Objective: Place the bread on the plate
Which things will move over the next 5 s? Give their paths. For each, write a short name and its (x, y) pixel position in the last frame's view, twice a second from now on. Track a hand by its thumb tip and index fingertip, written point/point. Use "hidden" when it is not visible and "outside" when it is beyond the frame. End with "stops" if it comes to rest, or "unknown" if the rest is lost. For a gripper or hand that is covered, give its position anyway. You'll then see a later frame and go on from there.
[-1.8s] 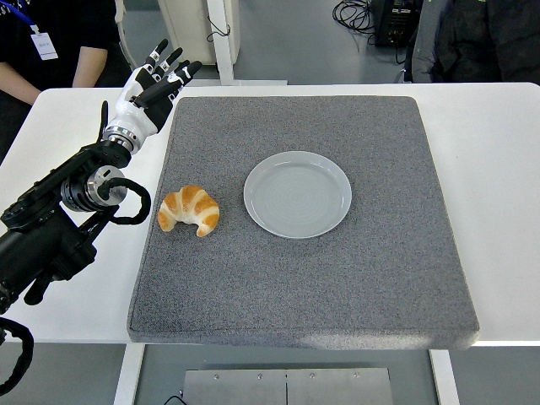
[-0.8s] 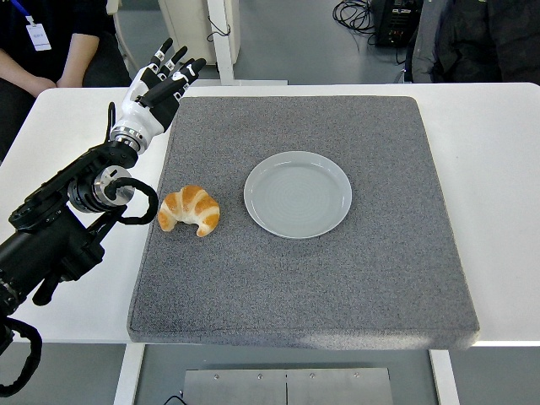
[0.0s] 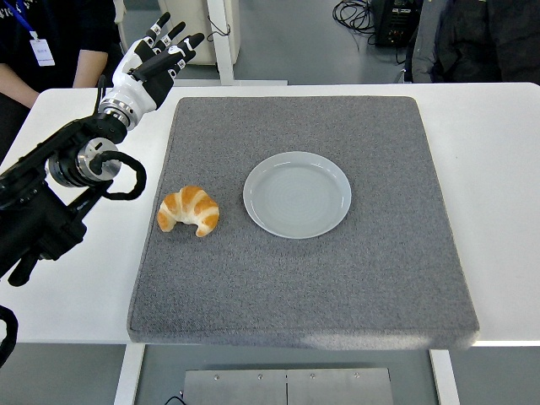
croissant bread: (189, 209) (189, 209) (189, 209) (189, 209) (189, 209) (189, 209) (189, 209) (190, 208) (193, 205) (192, 182) (162, 141)
white and black robot hand: (202, 35)/(184, 24) (205, 60)/(190, 15) (194, 136)/(196, 60) (184, 205)/(210, 128) (181, 229)/(210, 157) (188, 231)/(212, 160) (194, 231)/(217, 162) (199, 228)/(223, 163) (205, 221)/(224, 179) (203, 196)/(219, 171) (174, 154)/(190, 128)

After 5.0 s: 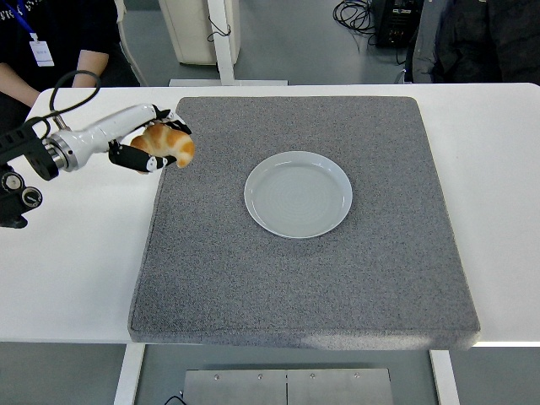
croissant bread: (163, 146) (135, 32) (269, 28) (313, 87) (307, 150) (300, 175) (294, 186) (291, 186) stops
white and black robot hand: (175, 159)/(191, 133) (153, 50)/(169, 18) (282, 46)/(303, 16) (323, 105)/(346, 79) (317, 165)/(339, 143) (310, 191)/(330, 169) (305, 200)/(324, 179) (302, 201)/(320, 180) (298, 198)/(315, 176) (300, 196)/(318, 159) (302, 181)/(320, 131)

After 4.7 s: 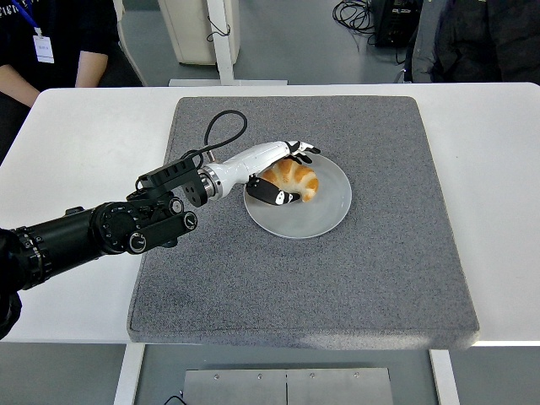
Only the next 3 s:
white and black robot hand: (300, 196)/(320, 152) (304, 174)/(320, 119) (302, 99)/(303, 20) (234, 37)/(223, 7) (189, 4)/(168, 0) (187, 27)/(165, 17) (196, 54)/(175, 44)

